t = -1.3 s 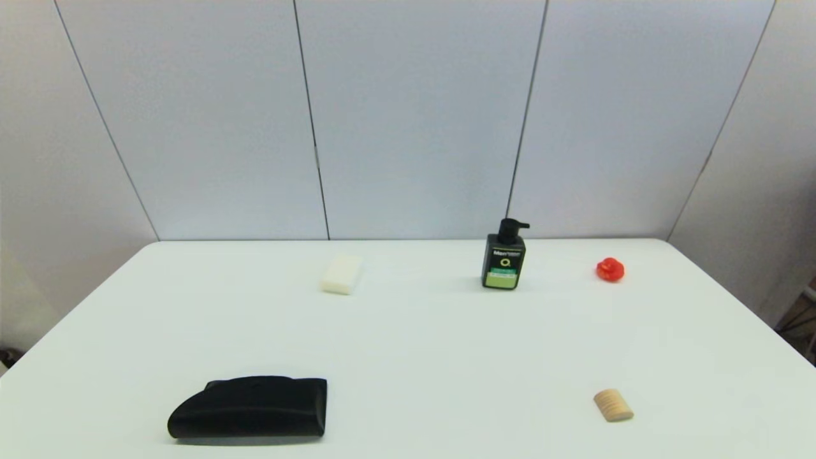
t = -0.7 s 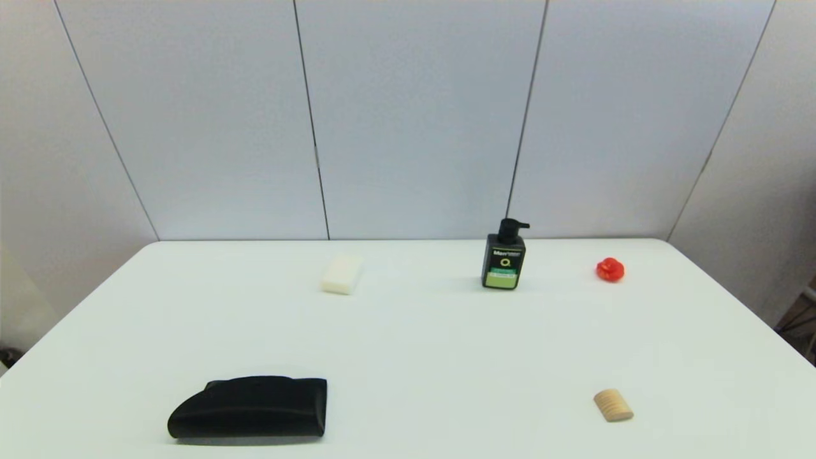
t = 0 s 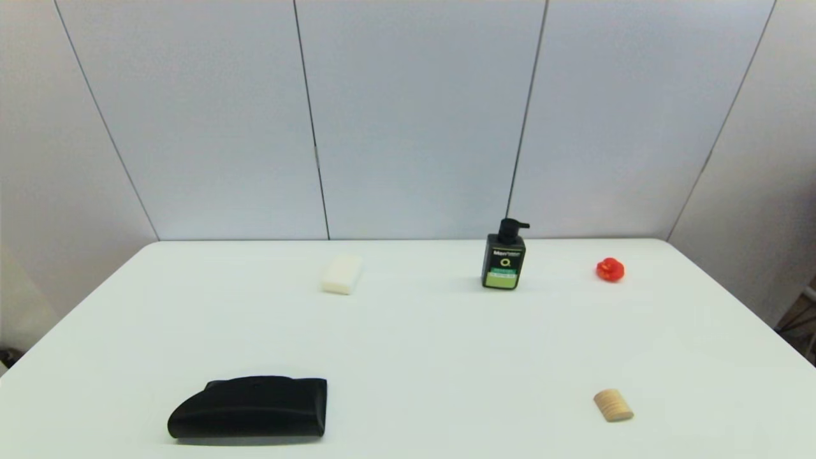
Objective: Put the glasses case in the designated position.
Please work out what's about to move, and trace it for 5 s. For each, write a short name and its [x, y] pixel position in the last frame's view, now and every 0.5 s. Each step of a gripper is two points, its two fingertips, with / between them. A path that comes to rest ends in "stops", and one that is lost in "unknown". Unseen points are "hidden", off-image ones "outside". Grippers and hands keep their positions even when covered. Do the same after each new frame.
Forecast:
robot's left gripper: outside outside outside outside outside/[11, 396] outside/[54, 357] [21, 353]/[98, 414] [70, 352]/[96, 455] [112, 383]/outside [138, 396]/outside [159, 394]/outside

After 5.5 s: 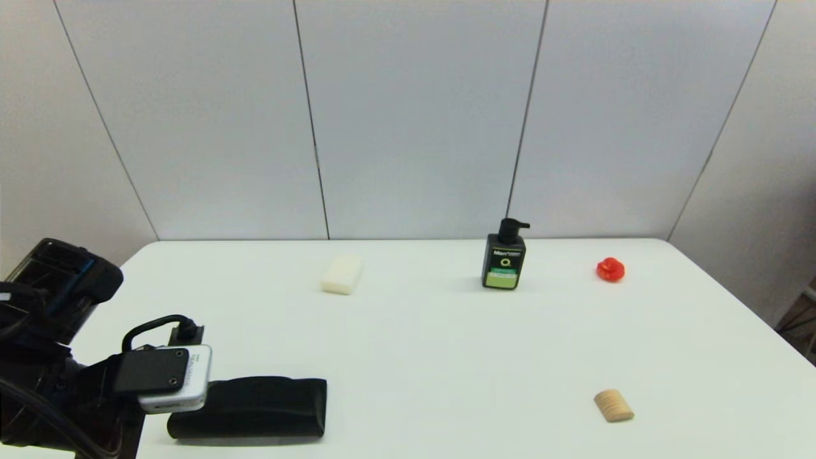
black glasses case: [251, 408] [251, 408] [251, 408] [251, 408] [251, 408] [251, 410] [251, 411] [246, 399] [243, 384] [256, 350] [296, 297]
robot's left gripper: [205, 381]/outside [235, 384]/outside [243, 355]/[233, 438] [251, 363]/[238, 446] [254, 366]/[241, 448] [251, 386]/[245, 422] [250, 389]/[245, 422] [245, 384]/[243, 403] [238, 366]/[237, 384] [247, 342]/[248, 358] [290, 281]/[293, 295]

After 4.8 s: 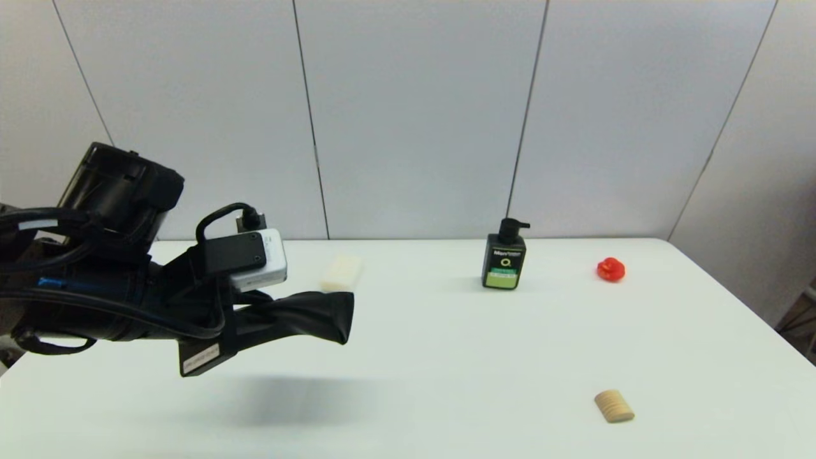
black glasses case: [273, 319] [330, 263] [386, 208] [412, 243] [425, 284] [445, 299] [470, 271] [465, 252] [462, 242] [458, 245] [458, 260]
robot's left gripper: [270, 303]/[273, 318] [321, 235]/[325, 248] [378, 190]/[382, 200] [412, 227]/[412, 236] [421, 272]/[417, 281] [439, 290]/[437, 299] [465, 258]/[470, 264] [441, 239]/[449, 243] [449, 237]/[457, 238] [442, 242]/[451, 242] [446, 261]/[454, 260]

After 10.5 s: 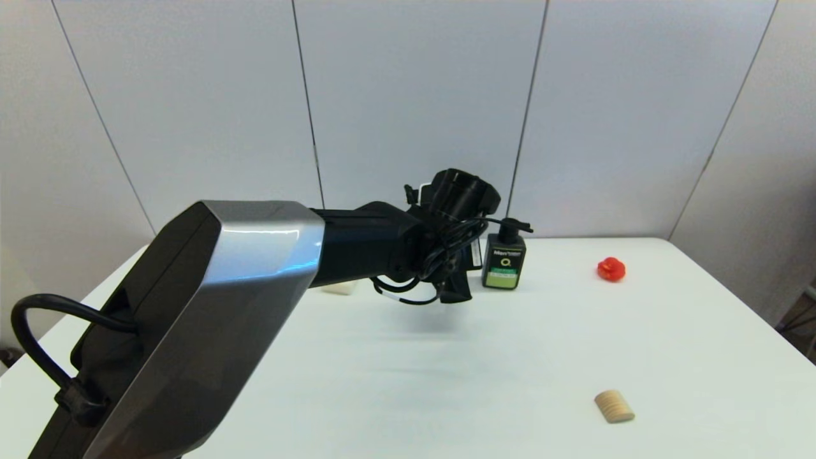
black glasses case: [454, 260] [452, 274] [451, 277] stops
robot's left gripper: [446, 251]/[453, 250] [434, 252]/[463, 249] [425, 250]/[470, 247] [413, 205]/[469, 208] [349, 113]/[420, 127] [152, 33]/[240, 62] [55, 154]/[124, 194] outside/[61, 324] outside/[48, 414] outside outside

